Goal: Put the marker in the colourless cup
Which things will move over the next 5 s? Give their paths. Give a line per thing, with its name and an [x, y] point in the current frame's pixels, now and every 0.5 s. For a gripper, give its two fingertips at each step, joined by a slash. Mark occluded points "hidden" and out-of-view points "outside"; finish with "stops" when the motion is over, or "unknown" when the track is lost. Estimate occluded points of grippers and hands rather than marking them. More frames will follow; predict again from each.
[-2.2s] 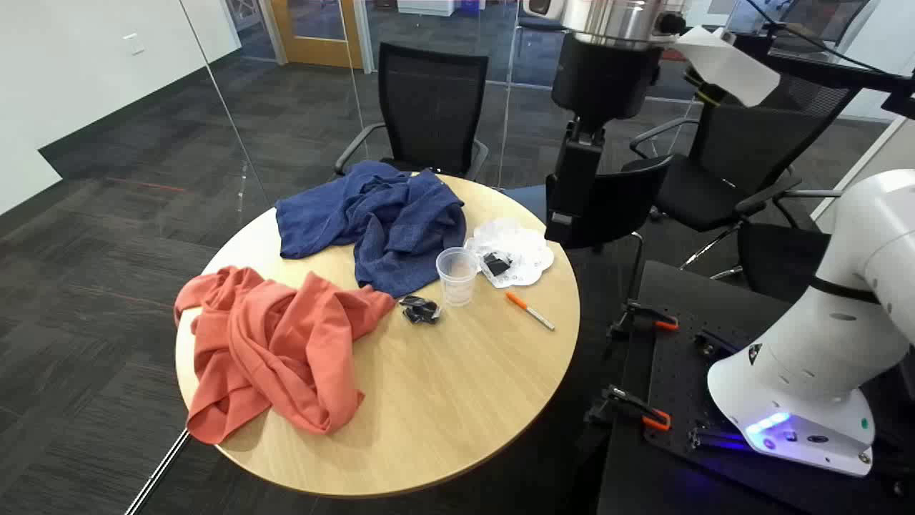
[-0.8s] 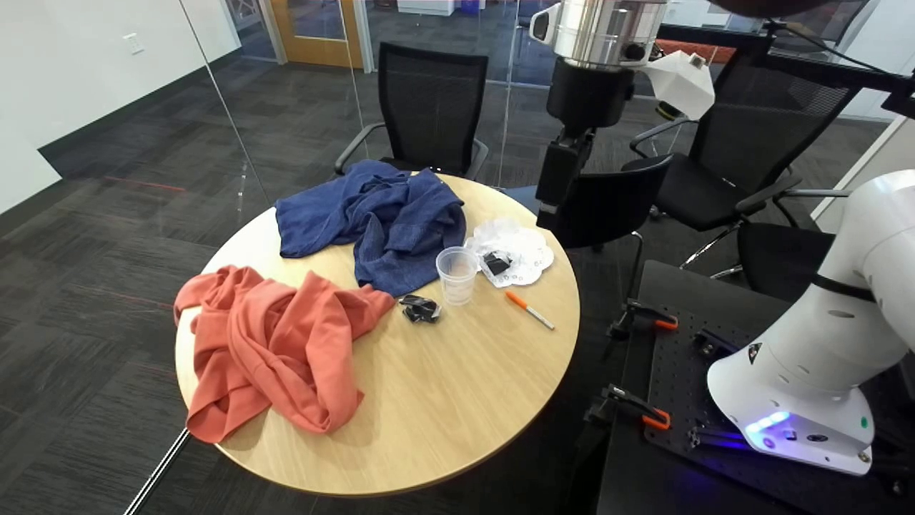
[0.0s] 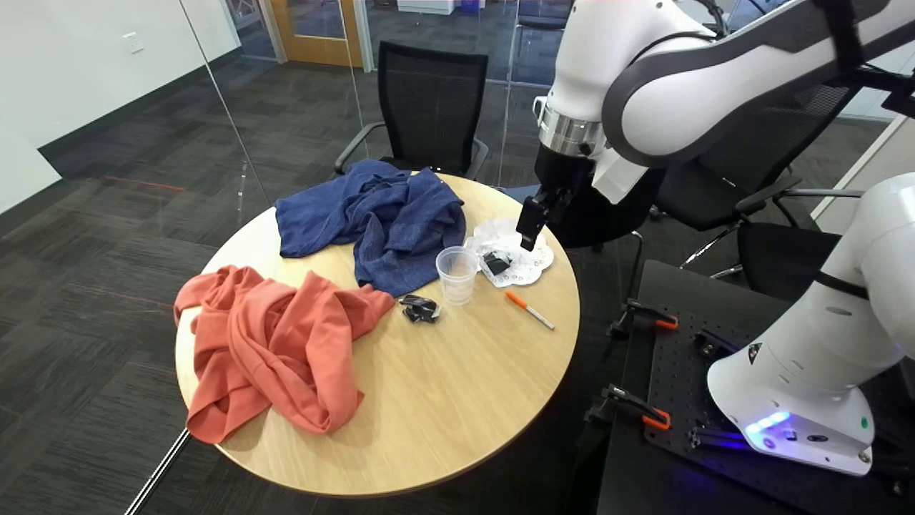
gripper: [551, 220]/[527, 246] [557, 242]/[532, 265] [558, 244]/[533, 267] [552, 252]/[526, 274] [541, 267]/[515, 287] [535, 274]/[510, 293] [534, 280]/[509, 300] [532, 286]/[509, 304] [523, 294]/[514, 301] stops

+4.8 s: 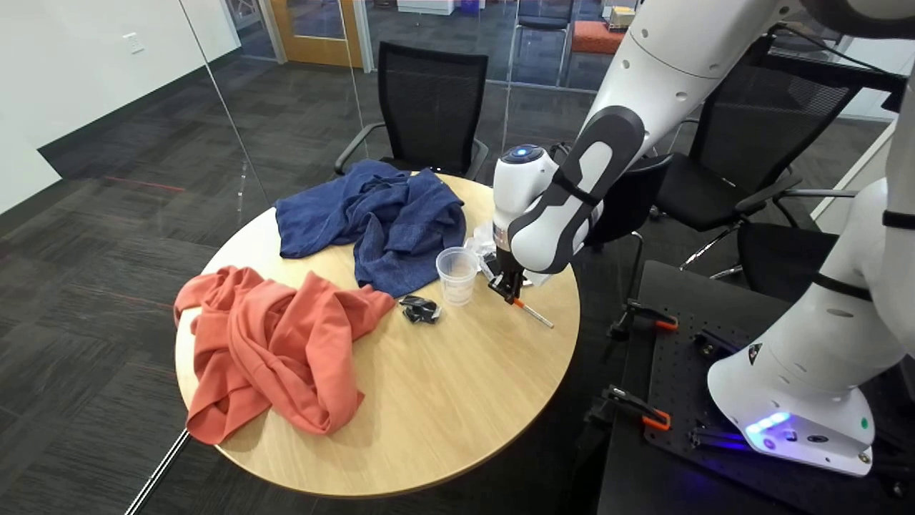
orange-capped marker: [529, 309] [538, 302] [518, 283] [500, 270] [488, 261] [477, 260] [462, 255] [457, 247] [454, 242] [453, 240] hidden
gripper: [514, 296]/[510, 300] [517, 288]/[513, 292] [495, 264]/[491, 269] [471, 250]/[465, 254] [461, 241]/[455, 247] [458, 243]/[452, 248] [441, 231]/[435, 235] [444, 216]/[437, 219] [447, 204]/[439, 206] [453, 195]/[445, 195] [459, 196]/[451, 195]

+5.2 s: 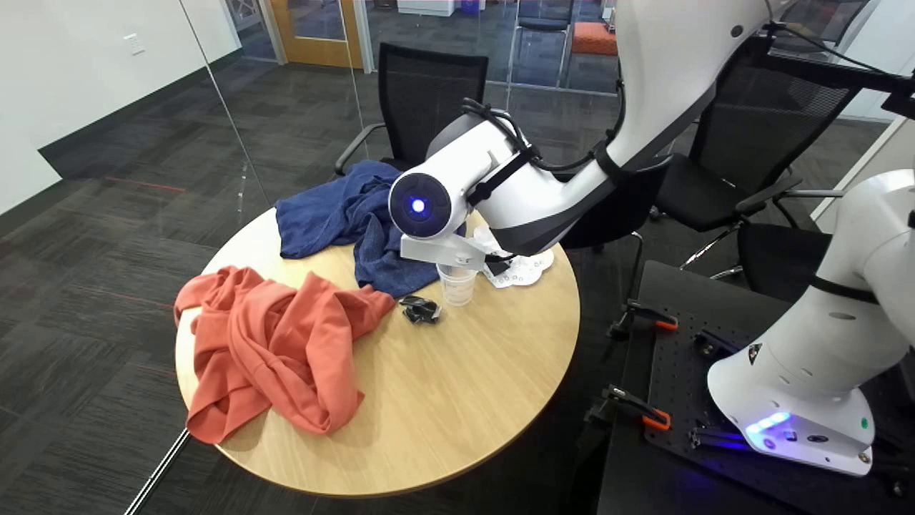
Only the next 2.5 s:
gripper: [461, 198]/[453, 197] [465, 202]/[457, 201] [466, 219]/[458, 218] [468, 235]/[461, 234] [470, 248]/[461, 247] [474, 240]/[441, 236]

